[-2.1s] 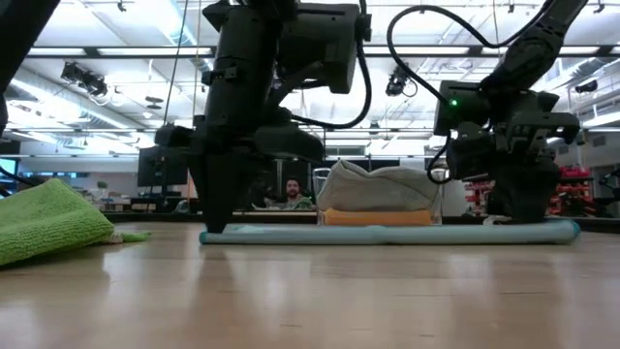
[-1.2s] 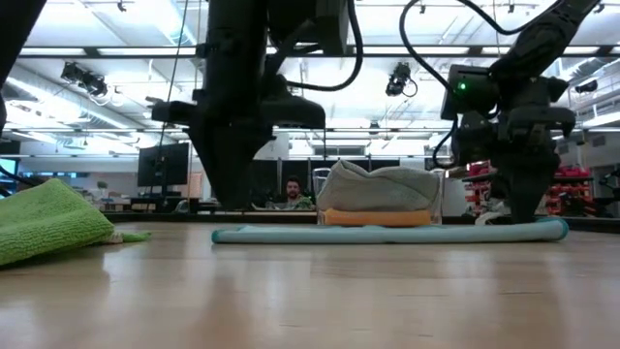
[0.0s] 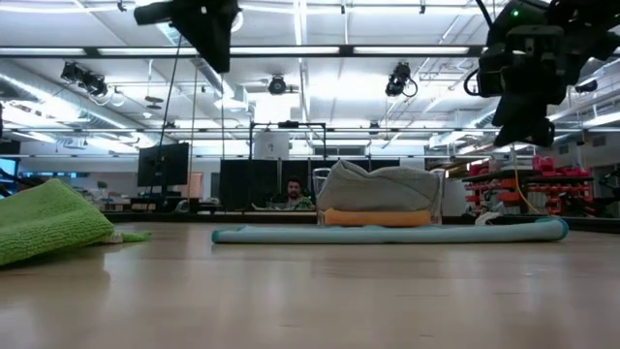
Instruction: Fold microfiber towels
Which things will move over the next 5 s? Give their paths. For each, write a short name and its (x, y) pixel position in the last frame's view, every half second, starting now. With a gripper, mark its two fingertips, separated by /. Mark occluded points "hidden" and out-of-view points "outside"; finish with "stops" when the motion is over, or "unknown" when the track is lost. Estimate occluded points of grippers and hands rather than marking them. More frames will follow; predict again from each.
robot's left gripper: (221, 75)/(226, 74) (207, 58)/(209, 58) (191, 112)/(195, 111) (194, 138)/(197, 137) (222, 197)/(238, 187) (201, 223)/(226, 210) (210, 241)/(235, 228) (219, 238)/(243, 225) (225, 250)/(250, 236) (239, 254)/(262, 239) (252, 256)/(267, 246)
robot's right gripper: (493, 127)/(496, 146) (507, 126)/(508, 145) (508, 126)/(506, 144) (508, 126)/(506, 144) (518, 122)/(514, 142) (513, 115)/(508, 135) (511, 116)/(508, 136) (510, 117)/(507, 137) (507, 118)/(505, 138) (501, 116)/(500, 135) (499, 115)/(498, 135)

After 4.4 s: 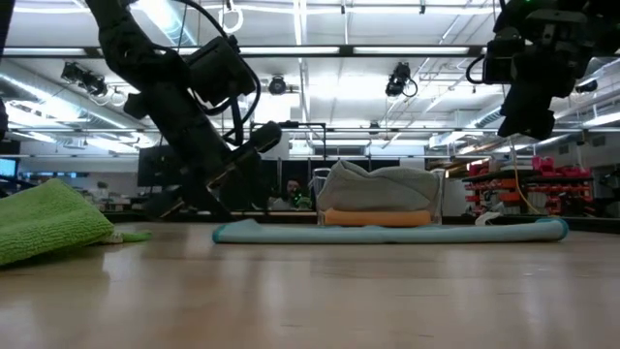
light blue microfiber towel: (390, 233) (391, 233) (392, 233) (397, 231) (402, 222) (406, 211) (412, 205) (418, 204) (439, 208) (454, 215) (464, 218)
robot's left gripper: (235, 253)/(258, 238) (251, 256)/(270, 244) (256, 253)/(260, 251) (285, 223)/(286, 222) (327, 174)/(328, 173) (348, 147)/(348, 146) (368, 118)/(368, 116) (392, 132)/(393, 131) (433, 146)/(434, 144) (474, 170)/(475, 169) (472, 179)/(480, 169)
robot's right gripper: (501, 116)/(500, 135) (498, 115)/(498, 135) (500, 116)/(500, 136) (498, 143)/(500, 152) (494, 190)/(494, 190) (499, 235)/(499, 235) (479, 237)/(479, 237) (492, 202)/(492, 202) (514, 176)/(514, 176) (524, 175)/(524, 175) (525, 174)/(526, 176)

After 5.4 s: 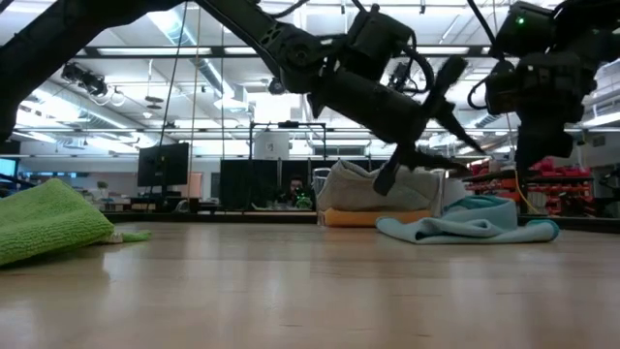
light blue microfiber towel: (470, 223) (470, 223) (470, 226) (470, 229) (470, 231) (470, 231) (497, 228) (518, 229) (528, 235) stops
robot's left gripper: (472, 171)/(484, 154) (402, 207)/(410, 202) (387, 212)/(388, 211) (389, 221)/(390, 221) (386, 228)/(388, 227) (390, 225)/(392, 224) (386, 225)/(388, 224) (385, 225)/(389, 223) (378, 216)/(380, 215) (289, 209)/(292, 209) (285, 205)/(292, 203)
robot's right gripper: (518, 163)/(520, 171) (486, 177)/(488, 183) (484, 222)/(484, 223) (523, 229)/(523, 229) (510, 190)/(510, 190) (464, 225)/(464, 225) (514, 226)/(514, 226) outside (608, 180)/(608, 180) (585, 127)/(584, 127) (584, 112)/(583, 112)

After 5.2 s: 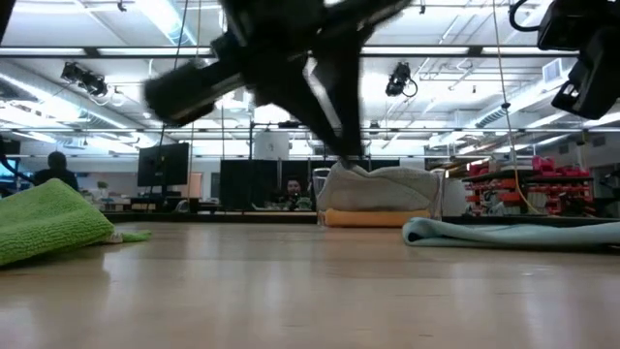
light blue microfiber towel: (528, 235) (528, 235) (528, 235) (528, 235) (529, 235) (533, 234) (536, 232) (533, 222) (498, 180) (463, 148) (427, 117)
robot's left gripper: (349, 172)/(358, 167) (386, 195)/(404, 176) (400, 248)/(423, 211) (399, 250)/(425, 219) (399, 248)/(424, 223) (426, 261)/(444, 239) (430, 252)/(439, 242) (456, 201)/(457, 199) (469, 127)/(469, 125) (454, 85)/(454, 84) (418, 61)/(418, 60)
robot's right gripper: (586, 109)/(585, 110) (609, 83)/(607, 85) outside/(618, 60) (613, 47)/(611, 50) (595, 50)/(594, 53) (587, 56)/(586, 58) (584, 59)/(583, 61) (567, 64)/(566, 66) (554, 84)/(554, 85) (554, 93)/(554, 93) (547, 94)/(547, 94)

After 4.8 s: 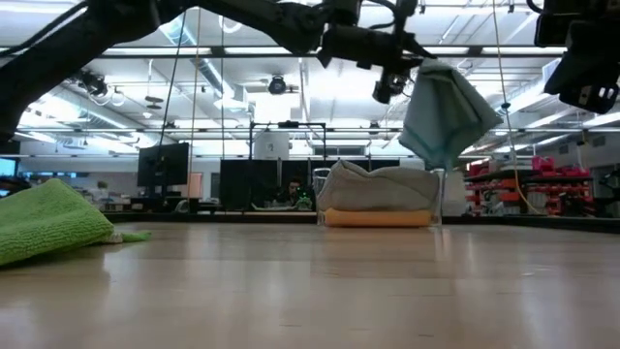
light blue microfiber towel: (446, 115) (389, 121) (395, 146) (396, 151) (409, 141) (411, 137) (409, 134) (409, 129) (409, 123) (410, 117) (411, 115)
robot's left gripper: (436, 61)/(436, 60) (395, 67)/(395, 66) (394, 98)/(395, 97) (392, 107)/(393, 106) (406, 85)/(406, 84) (405, 81)/(405, 80) (403, 77)/(404, 76) (406, 66)/(406, 65) (407, 63)/(407, 62) (407, 59)/(407, 58) (407, 56)/(407, 55)
robot's right gripper: (547, 94)/(547, 94) (531, 96)/(531, 96) (521, 99)/(521, 99) (469, 96)/(469, 96) (409, 103)/(414, 111) (400, 105)/(410, 110) (412, 94)/(422, 97) (413, 91)/(427, 96) (427, 102)/(441, 104) (415, 107)/(430, 110) (417, 116)/(429, 117)

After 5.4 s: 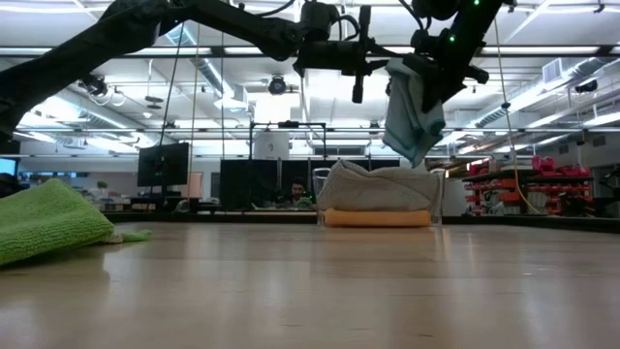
light blue microfiber towel: (413, 115) (406, 117) (400, 119) (399, 123) (395, 122) (399, 125) (395, 129) (391, 137) (392, 147) (385, 158) (378, 170)
robot's left gripper: (406, 57)/(406, 56) (397, 63)/(397, 62) (389, 70)/(389, 69) (387, 79)/(387, 78) (389, 78)/(390, 77) (390, 75)/(390, 74) (390, 75)/(390, 74) (387, 87)/(388, 86) (392, 93)/(392, 92) (395, 124)/(395, 123) (360, 154)/(360, 154)
robot's right gripper: (425, 112)/(429, 112) (428, 99)/(430, 99) (427, 101)/(428, 101) (411, 106)/(413, 107) (403, 80)/(410, 85) (413, 86)/(424, 90) (416, 91)/(427, 96) (411, 88)/(423, 95) (397, 113)/(407, 118) (399, 101)/(408, 106) (404, 103)/(412, 108)

